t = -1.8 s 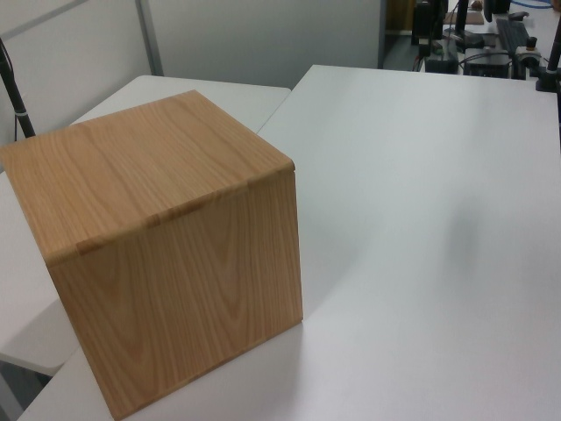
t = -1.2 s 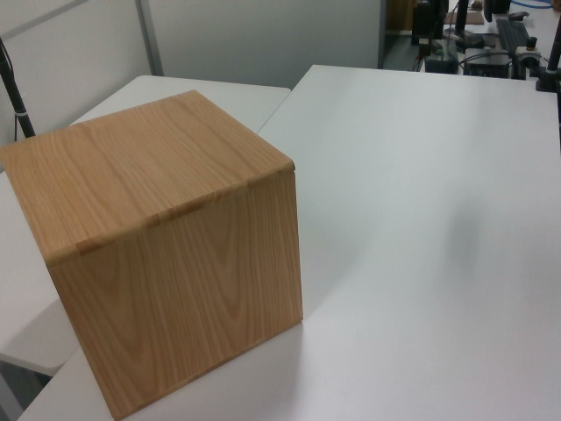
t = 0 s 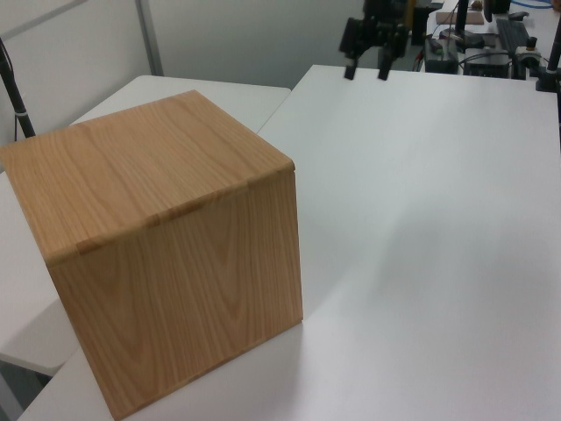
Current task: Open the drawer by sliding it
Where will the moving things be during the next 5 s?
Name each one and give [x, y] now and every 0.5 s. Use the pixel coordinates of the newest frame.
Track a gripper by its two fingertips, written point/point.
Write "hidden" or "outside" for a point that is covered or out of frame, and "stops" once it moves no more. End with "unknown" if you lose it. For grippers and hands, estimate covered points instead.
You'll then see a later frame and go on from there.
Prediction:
gripper: [382, 80]/[351, 80] [337, 106]/[303, 101] [303, 132]/[268, 121] [268, 156]/[241, 144] [248, 152]/[242, 149] [249, 152]/[243, 149] [252, 158]/[244, 154] [253, 163]/[248, 161] [255, 157]/[248, 154] [260, 146]/[253, 143] [259, 142]/[259, 142]

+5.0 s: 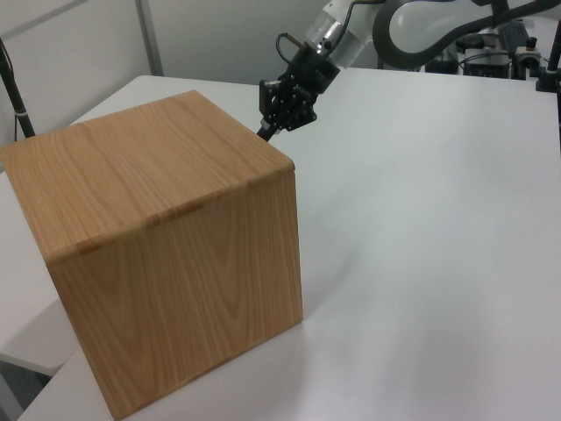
wooden drawer: hidden hidden hidden hidden hidden hidden hidden hidden [252, 165] [287, 152] [302, 147]
gripper: [259, 142]/[259, 142] [270, 155]/[260, 151] [270, 158]/[260, 154] [272, 134]/[259, 126] [274, 145]/[257, 135] [268, 152]/[250, 142] [258, 149]/[252, 146] [271, 144]/[265, 141] [306, 132]/[301, 129] [340, 117]/[335, 116] [375, 84]/[358, 79]

